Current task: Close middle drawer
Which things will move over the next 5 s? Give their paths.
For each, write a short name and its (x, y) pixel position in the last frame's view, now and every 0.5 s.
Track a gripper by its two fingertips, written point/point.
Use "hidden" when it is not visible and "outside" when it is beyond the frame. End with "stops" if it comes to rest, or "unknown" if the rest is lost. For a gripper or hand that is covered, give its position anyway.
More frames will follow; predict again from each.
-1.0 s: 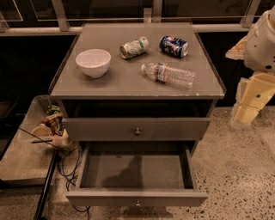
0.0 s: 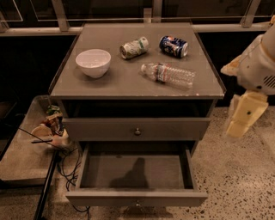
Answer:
robot gripper: (221, 70)/(230, 140) (213, 104)/(218, 146) (206, 135)/(208, 142) (204, 135)/(207, 140) (195, 148)/(197, 152) (186, 163)/(187, 168) (185, 174)/(186, 178) (185, 181)/(186, 185) (186, 182)/(186, 186) (179, 193)/(179, 197) (169, 205)/(170, 210)

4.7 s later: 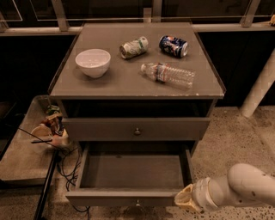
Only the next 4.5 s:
gray wooden drawer with metal knob: (137, 173) (137, 173) (137, 173) (137, 173) (137, 173) (137, 169) (137, 159) (137, 153) (137, 149) (137, 145)
robot gripper: (175, 199)/(176, 203) (166, 209)/(166, 213) (162, 212)/(163, 216) (162, 212)/(163, 216) (162, 212)/(163, 217) (162, 192)/(158, 218) (164, 182)/(160, 202) (164, 174)/(163, 180) (165, 165)/(165, 168) (164, 165)/(165, 168)

